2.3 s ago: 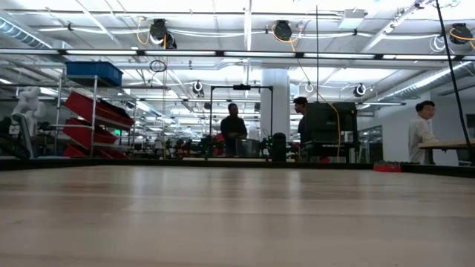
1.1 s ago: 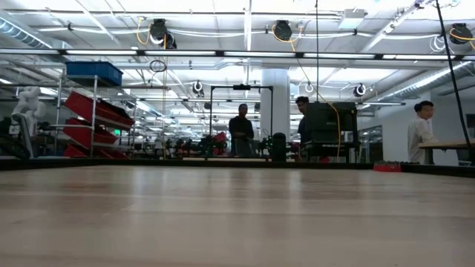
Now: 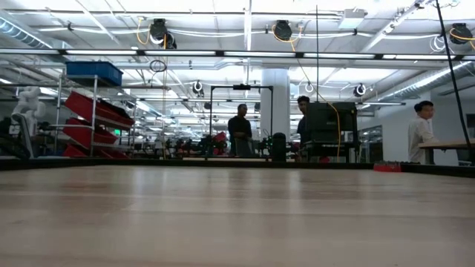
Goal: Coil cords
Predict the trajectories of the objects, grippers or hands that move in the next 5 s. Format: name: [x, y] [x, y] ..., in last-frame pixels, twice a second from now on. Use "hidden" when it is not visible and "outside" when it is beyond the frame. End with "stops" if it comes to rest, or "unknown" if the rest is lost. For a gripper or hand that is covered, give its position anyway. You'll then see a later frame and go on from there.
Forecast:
blue cord: hidden hidden hidden hidden [312, 155] [300, 153] hidden hidden hidden hidden hidden

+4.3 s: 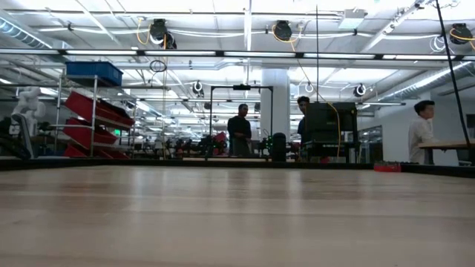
blue cord: hidden hidden hidden [194, 80] [224, 100] [211, 109] [182, 110] [179, 110] [161, 110] [131, 106] [123, 107]

